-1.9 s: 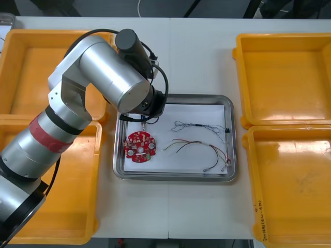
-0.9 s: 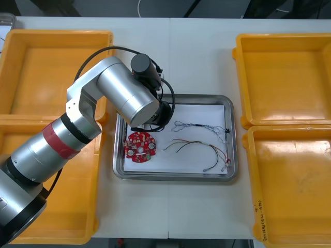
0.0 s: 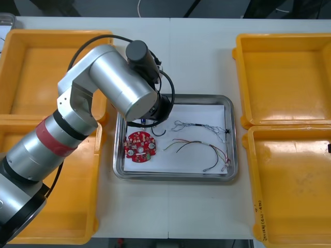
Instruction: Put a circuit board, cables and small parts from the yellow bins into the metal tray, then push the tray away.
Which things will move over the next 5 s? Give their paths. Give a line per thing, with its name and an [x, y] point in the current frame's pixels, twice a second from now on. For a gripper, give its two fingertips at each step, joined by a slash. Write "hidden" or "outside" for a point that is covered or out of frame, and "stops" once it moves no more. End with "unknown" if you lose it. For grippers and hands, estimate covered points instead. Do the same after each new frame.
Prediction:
robot's left gripper: [163, 114]/[147, 111] [141, 101]/[123, 99] [100, 88]/[81, 89] [61, 98]/[42, 101] [31, 117]/[11, 121] [24, 139]/[4, 139] [23, 142]/[3, 142] stops
robot's right gripper: [329, 149]/outside [330, 149]/outside [330, 148]/outside [325, 149]/outside [287, 137]/[303, 129] [241, 151]/[251, 137] [209, 162]/[215, 143] [180, 173]/[181, 153] [180, 184]/[180, 165] [174, 184]/[175, 165] [176, 187]/[176, 169]

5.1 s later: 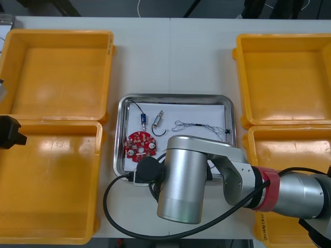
metal tray lined with white paper: [175, 137] [175, 137] [175, 135] [175, 130] [176, 117] [179, 103] [180, 92] [180, 84] [179, 75] [179, 68] [179, 62]
silver plug with black wire: [158, 123] [158, 123] [159, 120] [159, 116] [159, 105] [161, 92] [162, 82] [161, 75] [160, 66] [162, 58] [163, 52]
red circuit board: [140, 147] [140, 147] [140, 144] [140, 139] [141, 127] [144, 112] [145, 102] [144, 94] [144, 84] [145, 76] [146, 70]
blue plug with black wire: [140, 115] [140, 115] [141, 112] [141, 108] [141, 97] [144, 84] [145, 75] [144, 68] [144, 60] [145, 53] [146, 46]
bundled grey cable: [201, 129] [201, 129] [201, 126] [201, 122] [201, 110] [202, 96] [203, 85] [201, 78] [200, 69] [201, 62] [201, 56]
multicoloured wire harness: [200, 152] [200, 152] [200, 150] [200, 146] [200, 132] [203, 117] [205, 106] [203, 97] [202, 88] [202, 80] [201, 75]
robot's right gripper: [176, 188]/[176, 170] [174, 184]/[175, 167] [174, 178]/[174, 173] [173, 173]/[173, 167] [174, 157]/[174, 153] [178, 138]/[178, 134] [181, 125]/[181, 121] [178, 119]/[178, 115] [177, 105]/[177, 102] [178, 98]/[178, 94] [177, 90]/[178, 87]

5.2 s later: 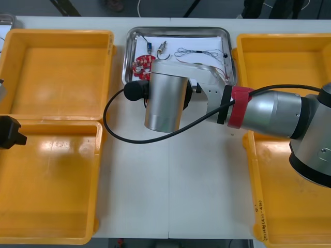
metal tray lined with white paper: [179, 60] [178, 56] [177, 53] stops
silver plug with black wire: [163, 50] [163, 46] [162, 44] [162, 43] hidden [162, 43] stops
blue plug with black wire: [147, 44] [147, 40] [147, 38] [147, 37] hidden [147, 37] stops
bundled grey cable: [201, 54] [201, 51] [200, 49] [199, 48] [199, 48] hidden hidden [199, 48] stops
multicoloured wire harness: [201, 72] [200, 69] [199, 67] stops
robot's right gripper: [178, 88]/[178, 85] [177, 84]/[177, 80] [175, 84]/[176, 77] [176, 90]/[177, 74] [179, 98]/[183, 79] [189, 94]/[199, 77] [225, 92]/[242, 85] [288, 104]/[307, 103] [326, 123]/outside outside outside

